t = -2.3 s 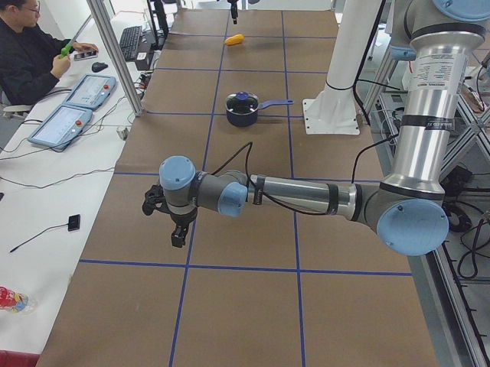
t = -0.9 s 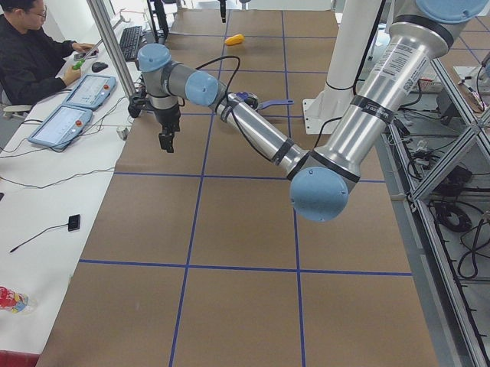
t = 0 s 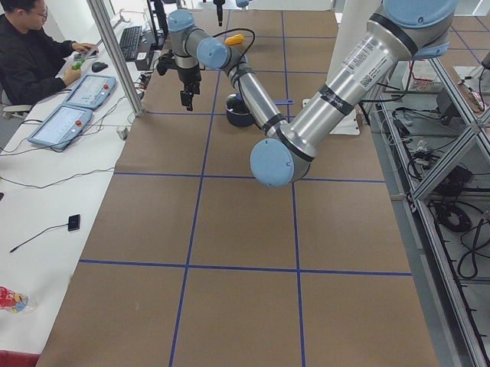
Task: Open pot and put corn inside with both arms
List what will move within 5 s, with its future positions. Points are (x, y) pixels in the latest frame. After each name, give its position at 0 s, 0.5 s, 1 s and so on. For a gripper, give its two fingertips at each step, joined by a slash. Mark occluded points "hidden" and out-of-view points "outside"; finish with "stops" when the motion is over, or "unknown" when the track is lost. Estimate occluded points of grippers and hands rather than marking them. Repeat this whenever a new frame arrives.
yellow corn cob: (234, 40) hidden hidden hidden hidden hidden hidden hidden hidden hidden (223, 38)
robot's left gripper: (191, 110)/(198, 95) (208, 104)/(215, 91) (221, 98)/(227, 86) (224, 96)/(231, 84) (225, 96)/(232, 85) (225, 97)/(232, 85) (225, 97)/(232, 86) (225, 98)/(232, 86) (225, 98)/(232, 86) (225, 99)/(232, 87) (233, 99)/(239, 87)
robot's right gripper: (222, 27)/(221, 20) (222, 30)/(221, 23) (225, 34)/(224, 28) (230, 36)/(228, 31) (234, 37)/(231, 32) (236, 41)/(232, 34) (238, 43)/(234, 37) (240, 43)/(236, 38) (239, 43)/(237, 40) (236, 42)/(233, 39) (229, 40)/(226, 37)

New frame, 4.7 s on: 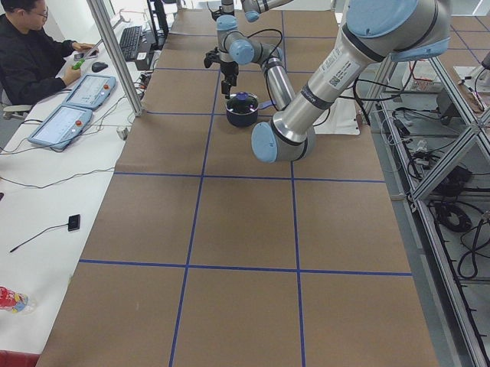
glass lid with blue knob: (242, 101) (242, 101) (242, 101) (242, 101) (242, 101) (242, 101) (242, 101) (239, 100) (235, 100) (231, 99) (224, 108)
robot's left gripper: (228, 99)/(234, 87) (234, 99)/(240, 87) (234, 100)/(240, 89) (240, 100)/(246, 89) (241, 103)/(247, 92) (240, 104)/(245, 94) (240, 103)/(245, 95) (240, 102)/(244, 94) (237, 99)/(241, 91) (229, 99)/(233, 90) (222, 104)/(227, 95)
robot's right gripper: (233, 41)/(230, 39) (227, 38)/(225, 35) (226, 36)/(223, 34) (226, 36)/(223, 34) (226, 36)/(223, 34) (226, 36)/(223, 34) (226, 37)/(224, 34) (226, 37)/(224, 34) (226, 38)/(224, 35) (229, 52)/(227, 50) (235, 67)/(233, 64)

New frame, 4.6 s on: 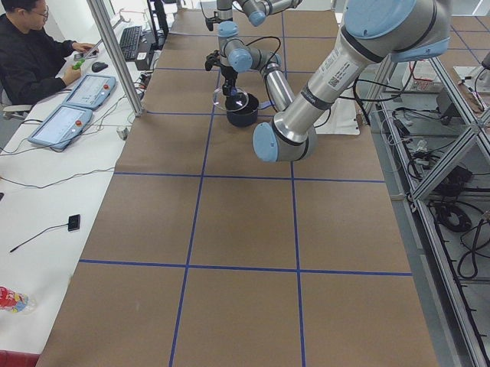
glass lid with blue knob: (230, 99) (223, 110) (215, 122) (208, 137) (206, 172) (210, 193) (214, 208) (219, 210) stops
yellow corn cob: hidden hidden hidden hidden (240, 94) (241, 102) (241, 109) stops
robot's left gripper: (228, 99)/(233, 90) (221, 105)/(226, 96) (213, 115)/(219, 106) (203, 137)/(211, 128) (201, 173)/(211, 163) (205, 201)/(215, 190) (210, 211)/(220, 200) (216, 211)/(224, 199) (215, 212)/(227, 196) (208, 210)/(220, 192) (187, 224)/(199, 203)
robot's right gripper: (230, 55)/(228, 53) (236, 68)/(234, 65) (243, 81)/(240, 78) (245, 93)/(242, 90) (246, 96)/(242, 93) (248, 95)/(241, 89) (241, 86)/(233, 79) (235, 81)/(227, 75) (234, 81)/(226, 75) (225, 70)/(219, 65) (217, 52)/(215, 45)

